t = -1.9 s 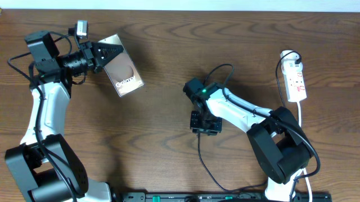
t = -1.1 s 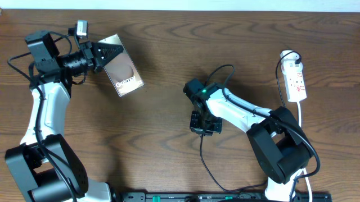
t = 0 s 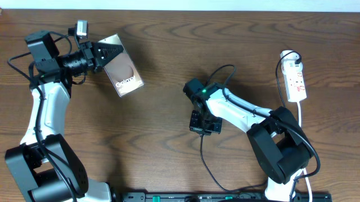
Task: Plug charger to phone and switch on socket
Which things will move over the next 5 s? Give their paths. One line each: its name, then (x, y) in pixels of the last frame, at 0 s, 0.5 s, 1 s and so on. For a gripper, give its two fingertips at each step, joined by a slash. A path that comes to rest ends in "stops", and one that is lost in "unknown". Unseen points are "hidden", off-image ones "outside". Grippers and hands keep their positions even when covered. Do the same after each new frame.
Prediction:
Galaxy smartphone: (121, 65) (121, 65) (125, 66) (128, 67) (132, 68) (134, 67) (134, 66) (132, 65) (129, 64) stops
black charging cable: (264, 183) (260, 161) (255, 157) (251, 153) (247, 149) (245, 149) (244, 149) (242, 149) (240, 148) (238, 147) (237, 146)
robot's left gripper: (122, 49)/(122, 49) (122, 49)/(122, 48) (122, 49)/(122, 48) (123, 49)/(123, 49) (139, 53)/(139, 52) (139, 51)/(139, 51) (137, 50)/(138, 50) (137, 49)/(137, 49) (130, 47)/(131, 47) stops
robot's right gripper: (202, 134)/(202, 134) (182, 102)/(182, 102) (163, 101)/(163, 101) (154, 110)/(154, 110) (153, 109)/(153, 109) (152, 108)/(152, 108) (150, 109)/(150, 109) (145, 107)/(145, 107) (144, 104)/(144, 104) (143, 104)/(143, 104) (142, 102)/(142, 102)

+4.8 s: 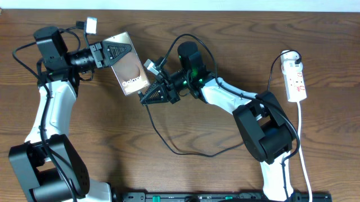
robot's right gripper: (142, 102)/(142, 102) (142, 102)/(142, 102) (142, 102)/(142, 102) (142, 102)/(142, 102) (141, 101)/(141, 101) (141, 100)/(141, 100) (139, 98)/(139, 98) (139, 99)/(139, 99) (138, 96)/(138, 96) (137, 93)/(137, 93) (135, 84)/(136, 79)

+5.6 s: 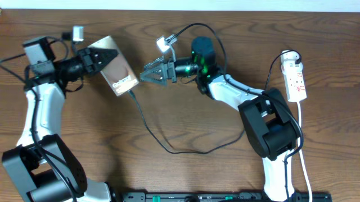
Galaxy smartphone: (113, 66) (98, 85) (106, 102) (109, 108) (110, 111) (114, 111) (120, 109) stops
black charging cable: (235, 141) (233, 140) (234, 147) (235, 149) (236, 151) (238, 152) (242, 153) stops
robot's left gripper: (114, 54)/(115, 53) (97, 76)/(97, 76) (103, 96)/(104, 96) (105, 100)/(106, 99) (107, 105)/(107, 104) (108, 110)/(111, 105) (109, 112)/(113, 104) (109, 113)/(113, 105) (90, 90)/(105, 79) (90, 87)/(106, 78) (90, 87)/(106, 78)
robot's right gripper: (142, 75)/(145, 68) (157, 65)/(162, 63) (158, 67)/(163, 66) (158, 68)/(163, 66) (158, 68)/(163, 66) (158, 68)/(163, 67) (158, 69)/(163, 67) (158, 70)/(163, 69) (160, 73)/(169, 78) (210, 57)/(233, 64) (323, 42)/(342, 60)

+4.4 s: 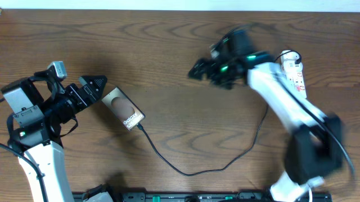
robot's right gripper: (192, 72)/(213, 79) (317, 39)/(338, 56) (314, 52)/(330, 66) (296, 64)/(312, 73) (284, 65)/(302, 70) (283, 64)/(302, 71) (283, 64)/(301, 71) (282, 65)/(300, 73) (281, 66)/(298, 74) (282, 71)/(300, 84) (320, 61)/(344, 77)

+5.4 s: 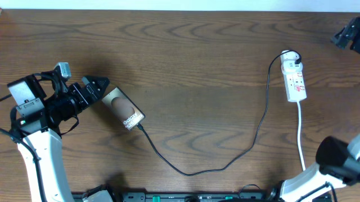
robot's left gripper: (93, 91)/(108, 80) (93, 91)/(108, 80) (91, 93)/(108, 82) (101, 89)/(127, 89) (97, 107)/(127, 111) (101, 114)/(130, 117) stops
robot's right gripper: (335, 36)/outside (332, 35)/outside (332, 35)/outside (332, 35)/outside (332, 35)/outside (332, 35)/outside (332, 35)/outside (332, 35)/outside (332, 35)/outside (339, 37)/outside outside

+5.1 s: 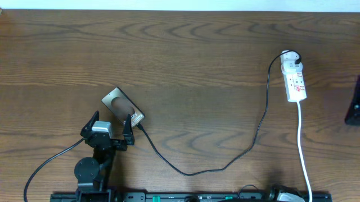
robot's right gripper: outside (292, 85)/(335, 84) (253, 110)/(285, 103) (251, 119)/(282, 112) (247, 129)/(275, 124) (246, 137)/(274, 134) (247, 140)/(275, 133) stops

